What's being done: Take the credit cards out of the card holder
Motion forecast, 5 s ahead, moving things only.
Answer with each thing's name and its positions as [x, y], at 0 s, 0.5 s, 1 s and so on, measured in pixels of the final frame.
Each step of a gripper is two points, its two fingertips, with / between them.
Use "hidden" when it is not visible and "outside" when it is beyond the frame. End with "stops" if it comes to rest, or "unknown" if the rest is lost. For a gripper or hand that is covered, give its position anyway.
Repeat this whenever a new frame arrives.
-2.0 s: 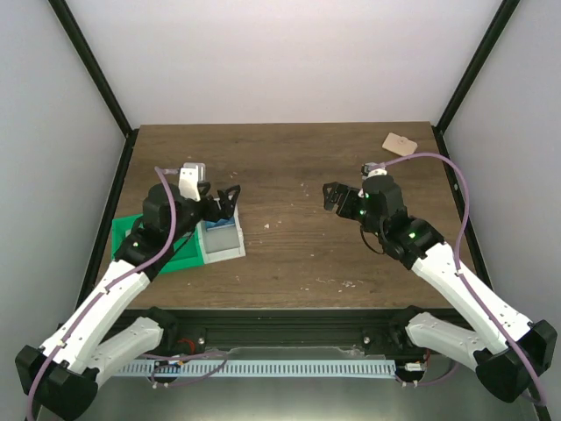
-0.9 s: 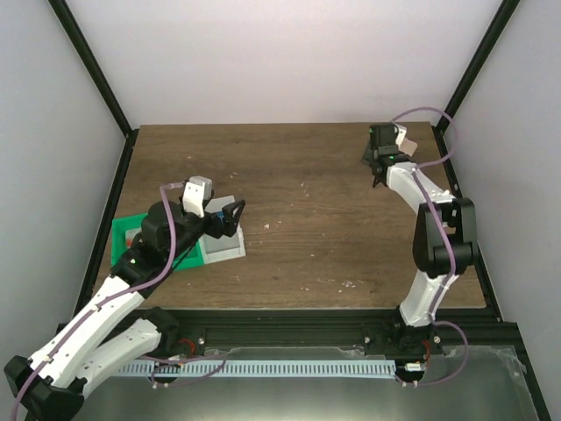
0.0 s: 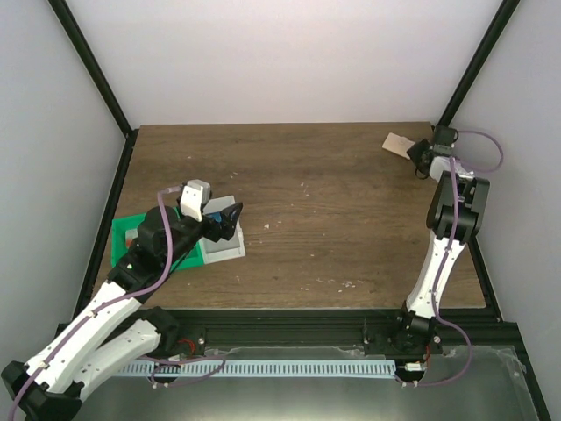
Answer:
beige card holder: [400, 145] [400, 145] [398, 145] [389, 158] [350, 182] [320, 223] [309, 240] [309, 242] [305, 250] [292, 269] [290, 271]
robot's left gripper: [212, 193]/[242, 204] [212, 193]/[241, 204] [211, 193]/[240, 204] [212, 193]/[241, 204] [218, 197]/[245, 208] [223, 199]/[249, 211] [221, 198]/[248, 210] [228, 203]/[254, 214] [230, 206]/[255, 215] [241, 211]/[263, 218] [219, 195]/[244, 201]
robot's right gripper: [413, 148]/[419, 157] [411, 147]/[416, 154] [410, 152]/[410, 153] [403, 162]/[403, 162] [365, 180]/[365, 180] [333, 217]/[333, 217] [318, 248]/[325, 253] [308, 214]/[319, 216] [304, 225]/[314, 226] [291, 259]/[301, 257] [289, 253]/[297, 252]

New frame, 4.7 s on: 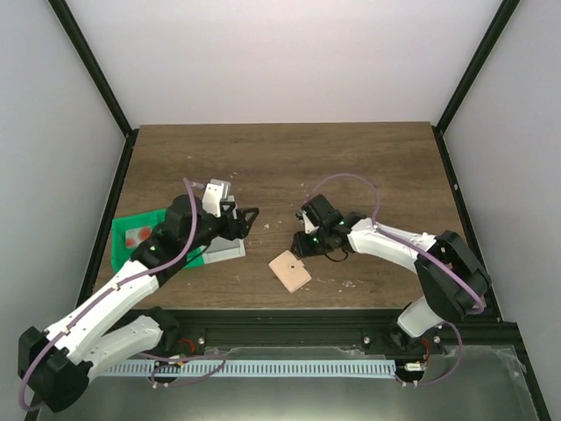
robot's left gripper: [236, 204]/[258, 210] [208, 194]/[234, 200] [206, 196]/[233, 202] [207, 197]/[233, 202] [207, 196]/[233, 202] [207, 197]/[233, 202] [206, 197]/[232, 202] [207, 197]/[233, 202] [207, 198]/[233, 202] [209, 198]/[234, 202] [228, 209]/[247, 212]
robot's right gripper: [292, 251]/[302, 249] [285, 266]/[293, 264] [287, 269]/[296, 265] [287, 270]/[297, 265] [289, 268]/[295, 265] [289, 264]/[290, 264] [284, 265]/[291, 262] [286, 266]/[293, 263] [287, 267]/[293, 263] [292, 264]/[293, 263] [294, 253]/[295, 253]

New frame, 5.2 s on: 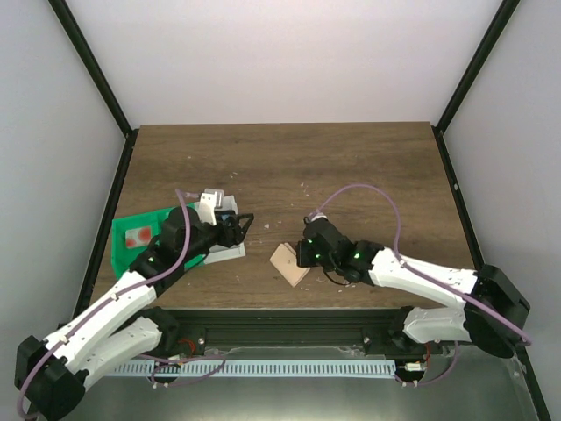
beige card holder: [290, 265] [292, 263] [298, 257] [302, 256] [299, 258] [296, 259] [299, 256] [302, 256] stops
robot's left gripper: [236, 212]/[253, 216] [249, 222]/[263, 225] [259, 232]/[270, 234] [273, 244]/[283, 246] [282, 245]/[290, 246] [294, 249]/[299, 249] [305, 245]/[310, 245] [296, 236]/[301, 236] [286, 251]/[291, 251] stops
robot's right gripper: [297, 247]/[298, 247] [298, 243]/[299, 243] [329, 238]/[329, 238] [336, 255]/[342, 257] [314, 228]/[322, 230] [297, 238]/[303, 238] [299, 261]/[305, 261] [307, 266]/[314, 267] [315, 267]/[321, 269] [305, 252]/[311, 253] [305, 259]/[308, 260]

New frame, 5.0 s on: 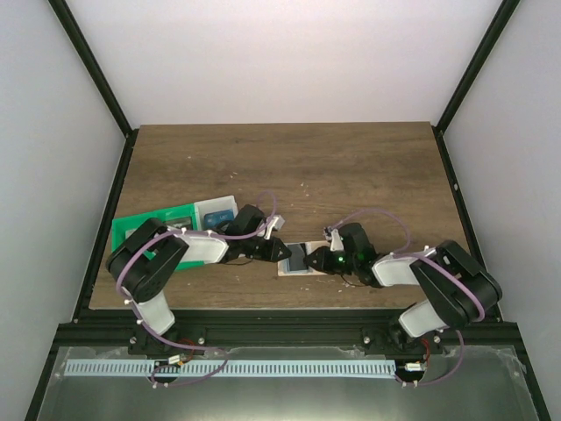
black credit card: [297, 257] [299, 257] [300, 256] [301, 256] [301, 256] [304, 257] [304, 256] [306, 254] [310, 251] [318, 246] [326, 228]
robot's right gripper: [304, 260]/[308, 261] [305, 260]/[308, 261] [307, 259]/[308, 259] [309, 259]/[310, 259] [311, 260]/[312, 260] [314, 261]/[314, 261] [312, 260]/[315, 261] [310, 259]/[310, 259] [317, 255]/[317, 255] [326, 248]/[326, 248] [332, 232]/[332, 232]

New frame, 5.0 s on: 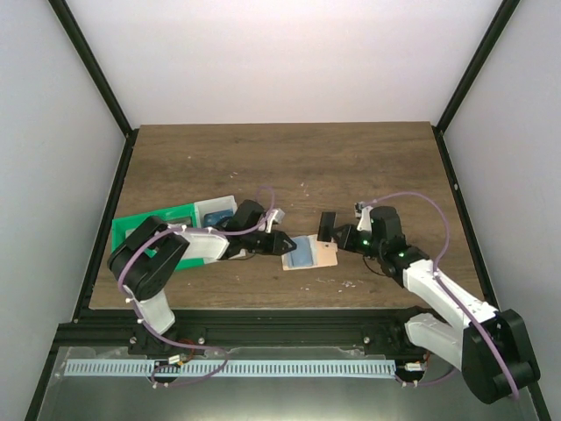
black credit card: [326, 226] [298, 218] [282, 220] [277, 221] [260, 210] [214, 195] [186, 201] [189, 208] [204, 213] [212, 208] [216, 199]
green and white sorting tray: [178, 238] [178, 238] [178, 238] [178, 238] [178, 238] [178, 238] [180, 238] [186, 238] [201, 233] [220, 214] [223, 214]
robot's left gripper: [288, 246]/[295, 246] [271, 212]/[281, 206] [264, 214]/[269, 203] [268, 217]/[268, 215] [261, 209]/[261, 209] [205, 192]/[205, 192] [179, 202]/[179, 202] [180, 209]/[180, 209] [203, 212]/[203, 212] [207, 210]/[207, 210] [214, 197]/[214, 197]
robot's right gripper: [331, 232]/[331, 232] [306, 227]/[306, 227] [292, 229]/[292, 229] [281, 228]/[281, 228] [275, 239]/[288, 226] [255, 235]/[269, 229] [235, 236]/[248, 232] [243, 227]/[249, 225] [258, 216]/[263, 215] [279, 212]/[284, 212] [277, 215]/[287, 214]

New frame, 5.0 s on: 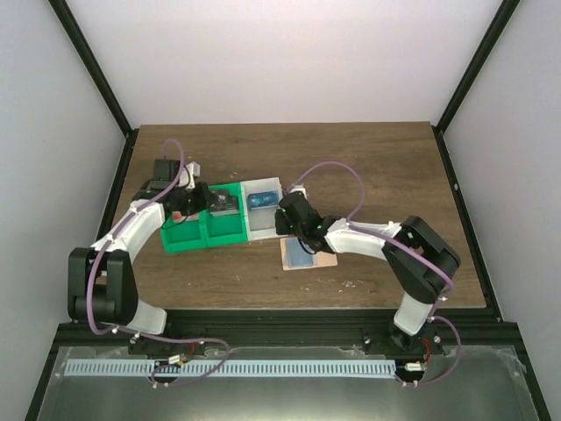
beige card holder: [309, 253] [309, 253] [309, 253] [309, 253] [309, 253] [309, 253] [307, 253] [302, 259] [296, 270] stops
robot's left gripper: [215, 198]/[215, 198] [217, 203]/[217, 203] [219, 199]/[219, 199] [211, 195]/[220, 192] [207, 189]/[228, 183] [235, 206]/[254, 206] [240, 218]/[255, 219] [260, 237]/[273, 237] [271, 253]/[287, 250] [271, 263]/[287, 254] [277, 261]/[290, 249]
robot's right gripper: [276, 215]/[288, 214] [275, 210]/[294, 209] [277, 211]/[296, 210] [277, 211]/[296, 209] [280, 221]/[299, 219] [297, 243]/[309, 242] [302, 255]/[311, 255] [303, 262]/[303, 262] [296, 272]/[297, 272] [297, 263]/[304, 263] [294, 275]/[304, 275]

